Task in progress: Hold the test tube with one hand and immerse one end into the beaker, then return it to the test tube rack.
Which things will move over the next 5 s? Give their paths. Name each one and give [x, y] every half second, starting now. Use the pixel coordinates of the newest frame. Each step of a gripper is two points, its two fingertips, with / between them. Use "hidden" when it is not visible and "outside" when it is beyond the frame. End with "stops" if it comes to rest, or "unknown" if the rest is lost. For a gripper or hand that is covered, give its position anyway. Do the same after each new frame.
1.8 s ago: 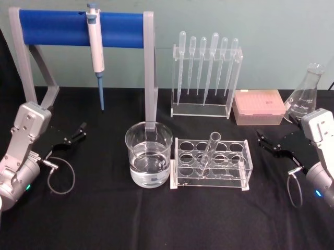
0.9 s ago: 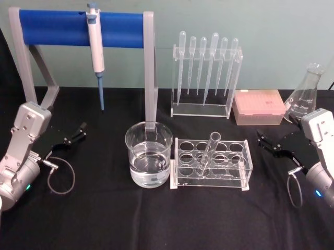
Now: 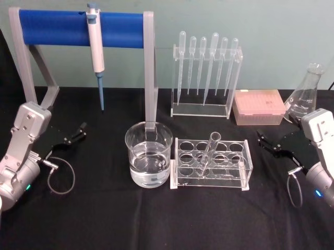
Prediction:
glass test tube: [208, 154] [208, 154] [208, 154] [208, 154] [208, 154] [208, 154] [208, 154] [208, 154] [209, 154] [213, 152] [214, 148]
robot's right gripper: [260, 134]/[289, 118] [261, 121]/[292, 104] [256, 138]/[281, 116] [240, 185]/[251, 153] [226, 180]/[236, 146] [207, 167]/[220, 134] [200, 159]/[213, 129] [197, 158]/[211, 128] [198, 155]/[209, 130] [202, 148]/[207, 137] [203, 146]/[207, 139]

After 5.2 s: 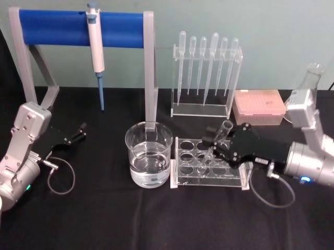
glass test tube: [214, 146] [216, 123] [217, 117] [216, 114] stops
robot's right gripper: [205, 142]/[208, 135] [206, 118]/[208, 111] [207, 110]/[209, 103] [205, 108]/[206, 101] stops

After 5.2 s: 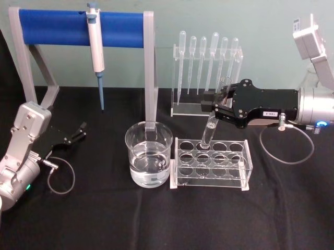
glass test tube: [216, 114] [216, 114] [216, 114] [216, 114] [216, 114] [202, 106] [184, 97] [167, 93] [154, 106] [154, 119] [153, 129]
robot's right gripper: [204, 108]/[206, 100] [204, 108]/[206, 100] [204, 108]/[206, 100] [204, 108]/[206, 100] [204, 108]/[206, 100] [204, 107]/[206, 100] [187, 91]/[189, 83] [153, 87]/[154, 80] [142, 104]/[143, 96] [141, 116]/[143, 109] [139, 129]/[141, 121]

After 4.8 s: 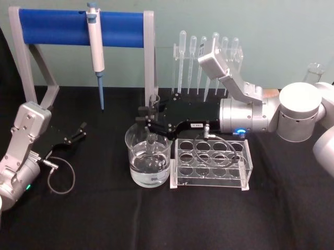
glass test tube: [152, 126] [153, 133] [153, 137] stops
robot's right gripper: [140, 123]/[142, 116] [141, 132]/[143, 125] [141, 136]/[143, 129] stops

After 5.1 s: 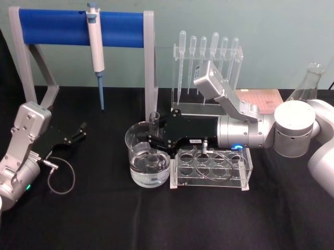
glass test tube: [153, 140] [153, 140] [153, 140] [153, 140] [153, 140] [154, 138] [159, 123] [169, 97] [193, 103] [214, 123] [214, 130]
robot's right gripper: [141, 138]/[143, 131] [141, 138]/[143, 131] [141, 138]/[143, 131] [141, 138]/[143, 131] [141, 138]/[143, 131] [141, 138]/[143, 131] [146, 120]/[148, 112] [155, 87]/[158, 79] [185, 100]/[188, 92] [203, 119]/[207, 111] [202, 126]/[206, 119]

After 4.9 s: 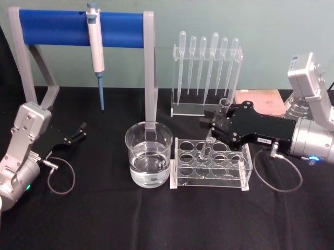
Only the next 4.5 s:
glass test tube: [214, 129] [213, 136] [211, 142] [211, 146] [210, 150] [210, 153] stops
robot's right gripper: [203, 124]/[206, 117] [202, 132]/[205, 124] [199, 139]/[202, 132] [199, 139]/[202, 132] [195, 144]/[204, 126] [196, 132]/[214, 102] [228, 93]/[257, 75] [247, 103]/[282, 93] [244, 115]/[278, 105] [243, 114]/[277, 105]

